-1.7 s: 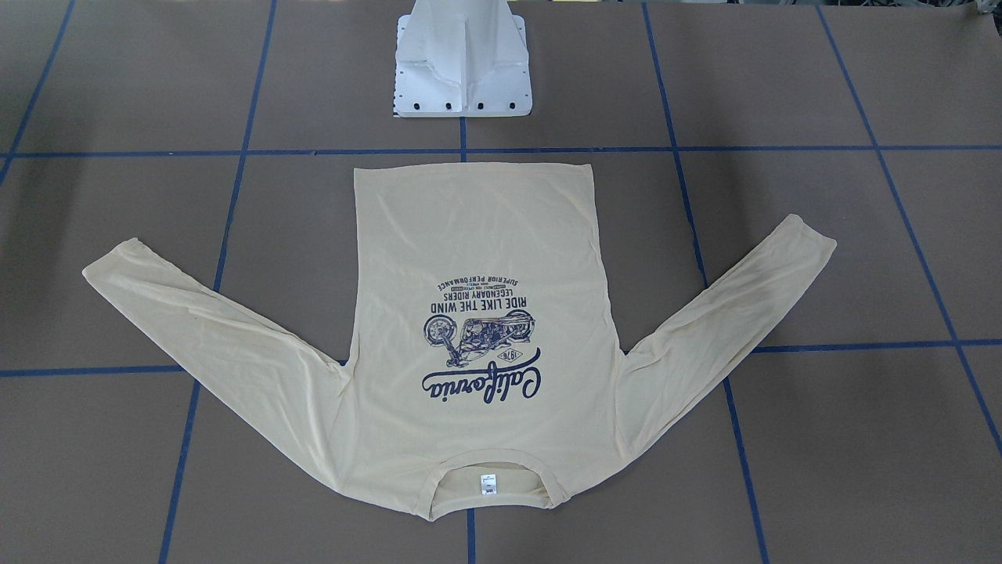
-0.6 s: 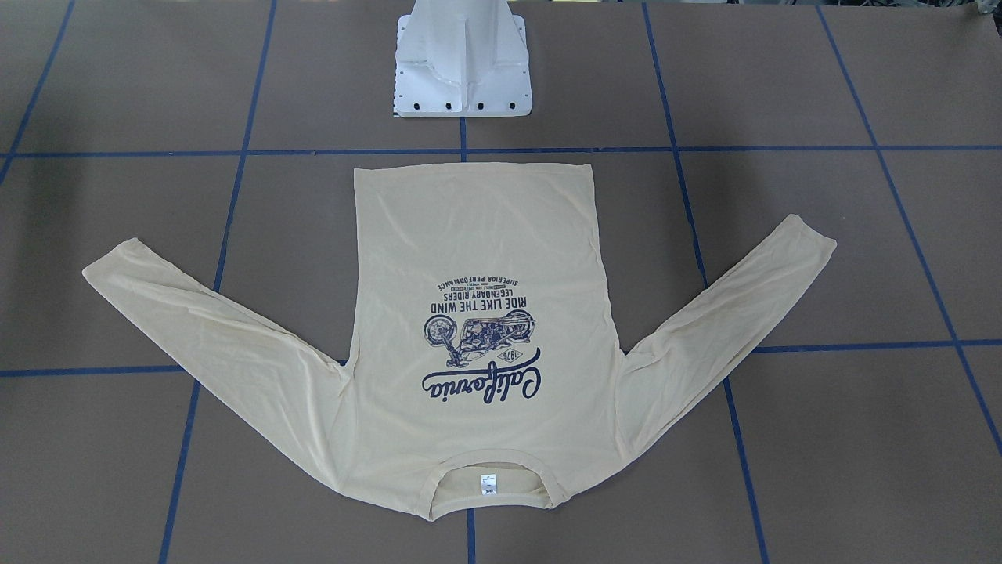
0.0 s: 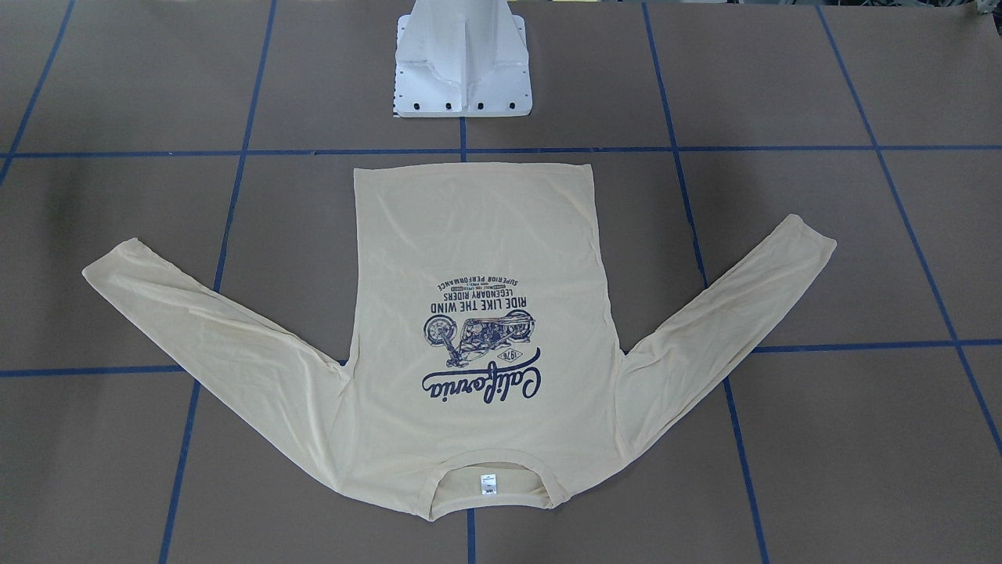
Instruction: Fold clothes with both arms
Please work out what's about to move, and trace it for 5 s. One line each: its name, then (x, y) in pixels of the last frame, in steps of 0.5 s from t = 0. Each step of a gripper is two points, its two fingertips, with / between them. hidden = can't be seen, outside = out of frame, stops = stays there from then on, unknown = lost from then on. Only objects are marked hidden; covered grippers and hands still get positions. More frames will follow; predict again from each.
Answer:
cream long-sleeved shirt: (473, 343) (473, 343) (473, 343) (473, 343) (473, 343) (473, 343) (473, 343) (474, 344) (475, 345) (485, 345) (496, 345)
robot's right gripper: outside (76, 246)/(14, 260) (107, 257)/(47, 270) (120, 260)/(63, 273) (124, 256)/(68, 269) (121, 259)/(68, 270) (117, 264)/(85, 271) (114, 269)/(110, 270) (124, 271)/(123, 271) (159, 283)/(158, 283) (264, 302)/(263, 302)

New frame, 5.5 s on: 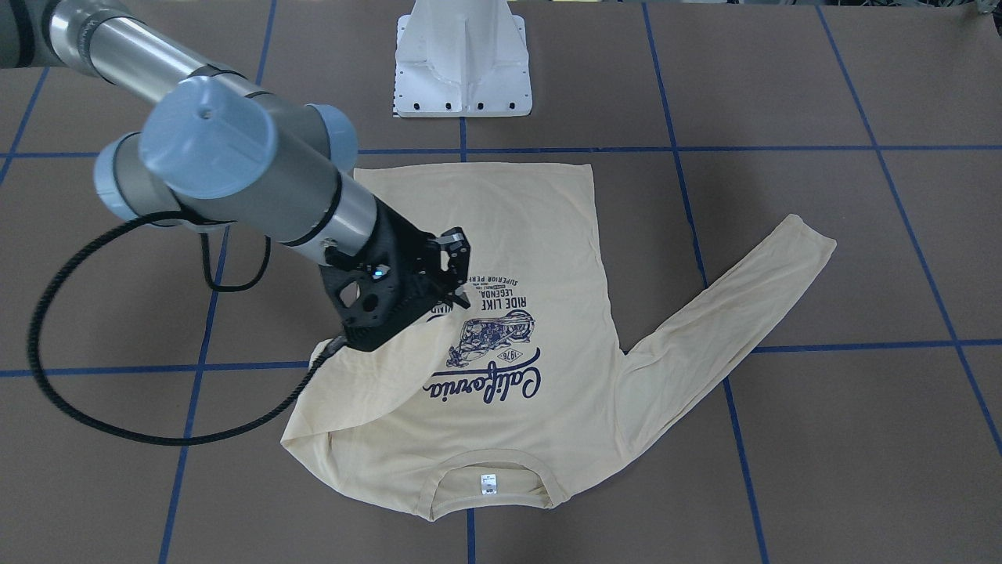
robot's left gripper: outside outside outside outside outside outside/(961, 277) (927, 272)/(879, 275) (851, 243)/(809, 252) (843, 240)/(800, 251) (838, 241)/(801, 251) (832, 243)/(808, 250)
robot's right gripper: (457, 303)/(456, 304) (550, 333)/(549, 334) (565, 351)/(564, 352) (594, 352)/(591, 353) (627, 339)/(574, 359) (585, 327)/(520, 340) (446, 299)/(381, 306) (320, 265)/(250, 274) (293, 250)/(222, 262) stops

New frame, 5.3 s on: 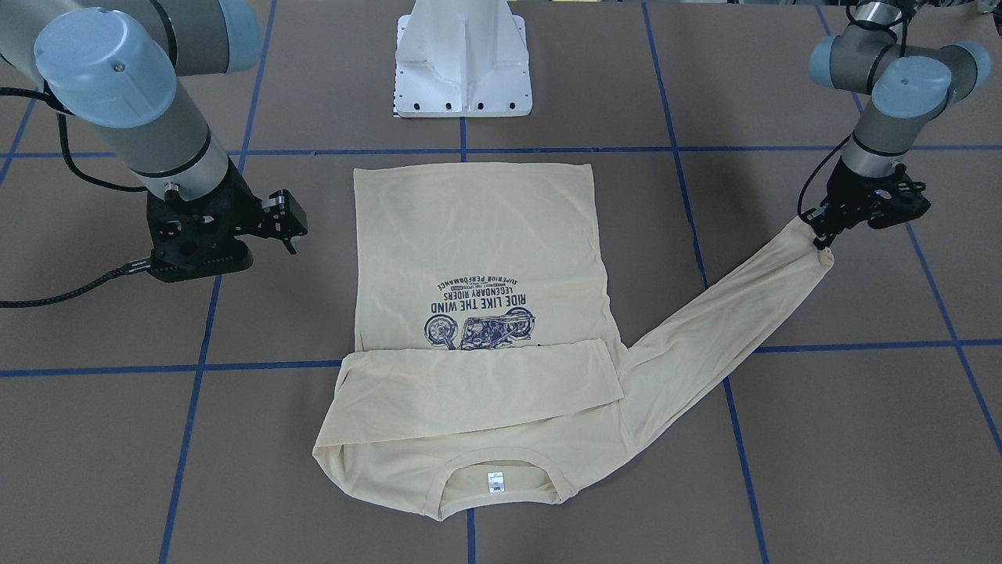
cream long-sleeved shirt: (514, 343) (511, 343) (509, 343) (502, 344) (491, 345) (480, 346) stops
robot's left gripper: (824, 246)/(814, 248) (807, 235)/(805, 236) (780, 213)/(778, 213) (715, 249)/(713, 249) (554, 274)/(552, 275) (438, 287)/(436, 287) (414, 301)/(412, 302) (387, 280)/(377, 281) (417, 276)/(371, 280) (490, 257)/(439, 262) (579, 219)/(528, 221)
robot's right gripper: (292, 249)/(221, 261) (285, 249)/(214, 260) (249, 238)/(180, 247) (218, 224)/(149, 231) (205, 225)/(135, 231) (204, 230)/(134, 236) (206, 235)/(137, 240) (208, 238)/(140, 243) (225, 241)/(158, 249) (310, 219)/(252, 225) (376, 183)/(325, 186)

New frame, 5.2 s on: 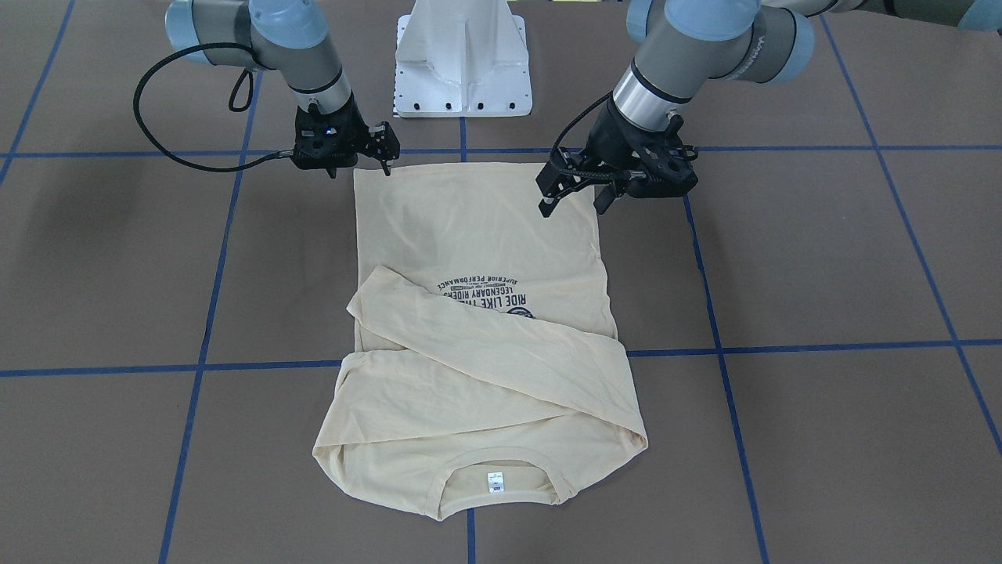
robot's left gripper: (594, 212)/(543, 214) (597, 211)/(546, 213) (597, 211)/(546, 213) (598, 211)/(547, 213) (620, 212)/(572, 218) (612, 187)/(567, 198) (598, 167)/(560, 178) (594, 161)/(565, 170) (595, 163)/(570, 171) stops
robot's right gripper: (386, 174)/(337, 176) (387, 174)/(339, 176) (378, 179)/(347, 179) (366, 178)/(363, 178) (366, 175)/(365, 175) stops

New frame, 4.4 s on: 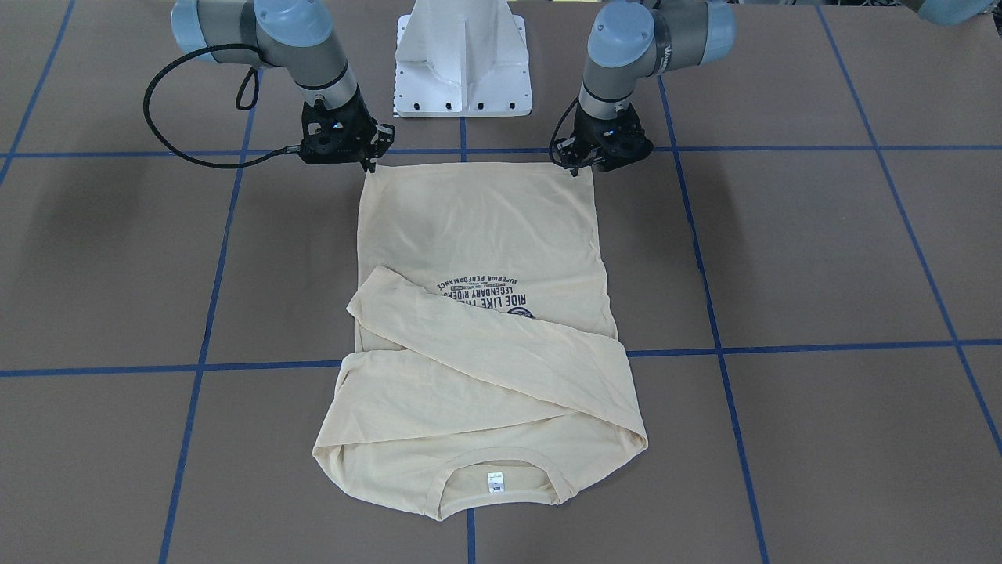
cream long-sleeved shirt: (479, 346) (479, 346) (479, 346) (479, 346) (478, 344) (477, 335) (472, 316) (466, 289) (464, 298) (466, 325) (467, 343)
robot's left gripper: (597, 165)/(572, 174) (598, 167)/(576, 175) (596, 166)/(575, 173) (591, 166)/(576, 172) (581, 167)/(581, 168) (585, 154)/(585, 154) (586, 119)/(585, 119) (569, 91)/(569, 91) (580, 123)/(579, 123) (606, 195)/(605, 195) (656, 269)/(655, 269)
robot's right gripper: (372, 170)/(370, 170) (370, 171)/(369, 171) (368, 171)/(367, 171) (368, 172)/(367, 172) (366, 172)/(365, 172) (356, 160)/(355, 160) (339, 132)/(337, 132) (335, 112)/(334, 112) (321, 162)/(319, 162) (322, 237)/(321, 237) (318, 309)/(317, 309)

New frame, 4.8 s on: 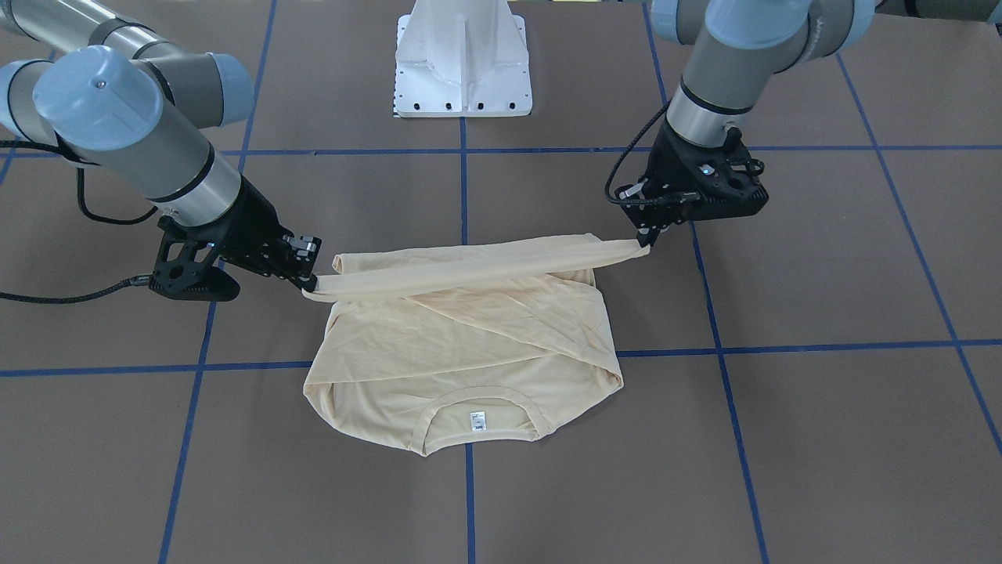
robot's left gripper: (641, 244)/(640, 244) (657, 312)/(656, 312) (647, 336)/(646, 336) (621, 348)/(621, 348) (611, 351)/(610, 351) (623, 359)/(621, 360) (671, 360)/(622, 367) (683, 337)/(626, 343) (681, 319)/(623, 323) (680, 310)/(622, 315) (681, 310)/(622, 314)
robot's right gripper: (313, 284)/(311, 284) (328, 344)/(326, 344) (327, 394)/(326, 394) (328, 408)/(326, 408) (342, 398)/(341, 398) (339, 400)/(337, 400) (355, 394)/(311, 391) (370, 325)/(317, 325) (364, 303)/(316, 301) (366, 289)/(324, 287) (375, 273)/(337, 271)

